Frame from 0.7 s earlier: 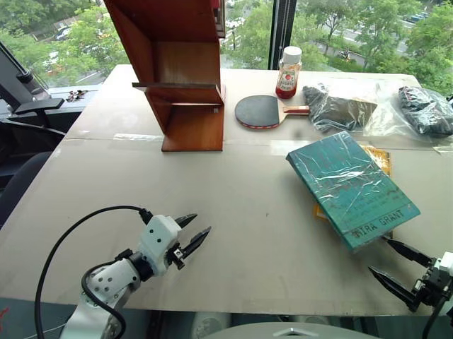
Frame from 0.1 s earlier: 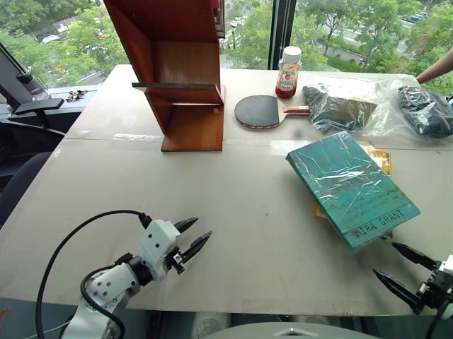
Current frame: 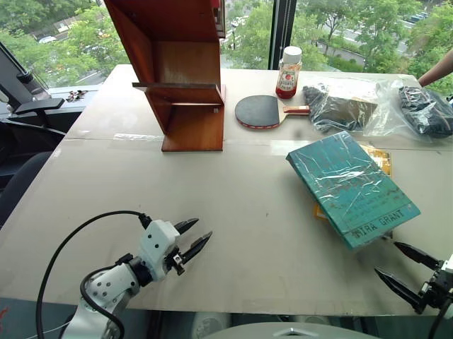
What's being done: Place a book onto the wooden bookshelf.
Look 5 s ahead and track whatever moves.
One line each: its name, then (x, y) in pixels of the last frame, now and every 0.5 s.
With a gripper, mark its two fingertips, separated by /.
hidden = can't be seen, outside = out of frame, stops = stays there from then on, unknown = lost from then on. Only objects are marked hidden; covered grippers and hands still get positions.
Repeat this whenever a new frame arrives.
teal plastic-wrapped book: (351, 188) (351, 188) (349, 188) (344, 187) (338, 186) (312, 188) (304, 190) (306, 191) (311, 191) (327, 146) (367, 52)
yellow hardcover book: (354, 188) (354, 188) (352, 187) (346, 186) (340, 185) (332, 185) (333, 185) (335, 186) stops
left gripper: (199, 219)/(212, 232) (206, 196)/(221, 222) (211, 179)/(226, 214) (212, 169)/(223, 206) (214, 160)/(221, 199) (213, 162)/(218, 201) (224, 183)/(235, 204) (251, 199)/(263, 200) (281, 202)/(287, 193) (287, 166)/(293, 163) (298, 89)/(302, 94)
right gripper: (394, 242)/(374, 268) (414, 229)/(403, 236) (418, 216)/(414, 212) (398, 203)/(396, 202) (378, 190)/(379, 193) (347, 188)/(347, 192) (370, 188)/(364, 198) (395, 186)/(382, 209) (401, 183)/(385, 217) (408, 161)/(390, 192) (416, 112)/(401, 138)

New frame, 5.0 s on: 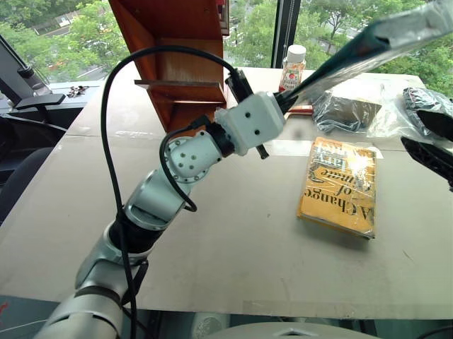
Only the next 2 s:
teal plastic-wrapped book: (367, 52) (279, 66) (221, 74) (206, 74) (192, 74)
left gripper: (298, 89)/(302, 94) (236, 80)/(238, 77) (191, 75)/(192, 67) (175, 77)/(174, 68) (158, 78)/(155, 69)
right gripper: (416, 112)/(401, 138) (405, 102)/(396, 127) (397, 99)/(391, 123) (394, 106)/(386, 128) (391, 113)/(382, 134)

